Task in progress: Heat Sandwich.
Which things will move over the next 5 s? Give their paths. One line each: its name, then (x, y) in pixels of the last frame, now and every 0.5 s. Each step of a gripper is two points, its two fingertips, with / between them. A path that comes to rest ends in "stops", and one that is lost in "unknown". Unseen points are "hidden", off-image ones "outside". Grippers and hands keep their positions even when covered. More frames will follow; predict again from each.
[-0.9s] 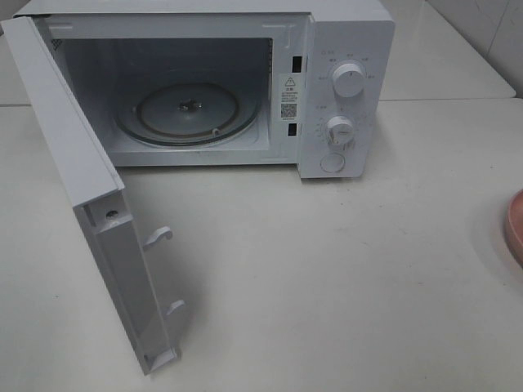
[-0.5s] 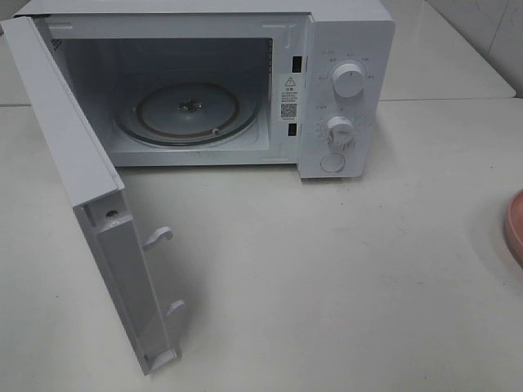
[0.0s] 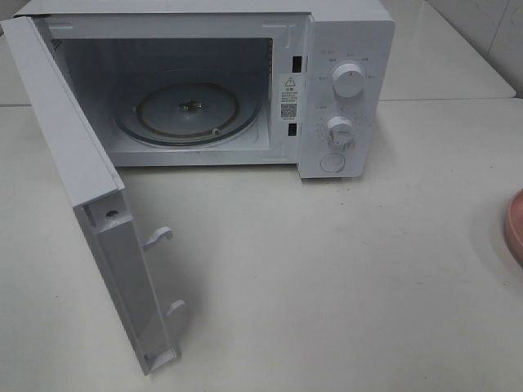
white microwave door: (87, 192) (87, 192) (87, 192) (87, 192) (87, 192) (114, 164) (142, 136) (170, 109) (170, 105) stops
black robot gripper: outside outside outside outside outside outside outside (177, 103)/(195, 139) (239, 84)/(263, 118) (275, 79)/(301, 112) (287, 81)/(314, 114)

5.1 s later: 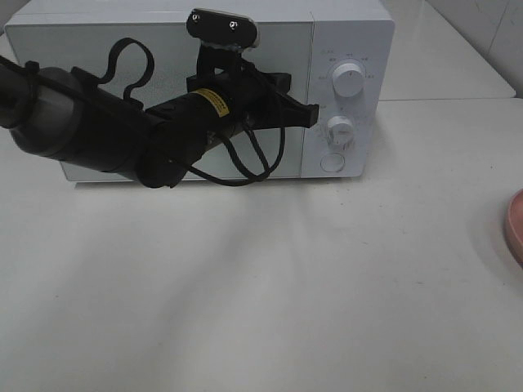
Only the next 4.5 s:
black robot gripper: (289, 82)/(316, 114) (281, 82)/(311, 108) (242, 110)/(267, 140) (234, 195)/(244, 218) (145, 201)/(155, 246) outside outside outside outside outside

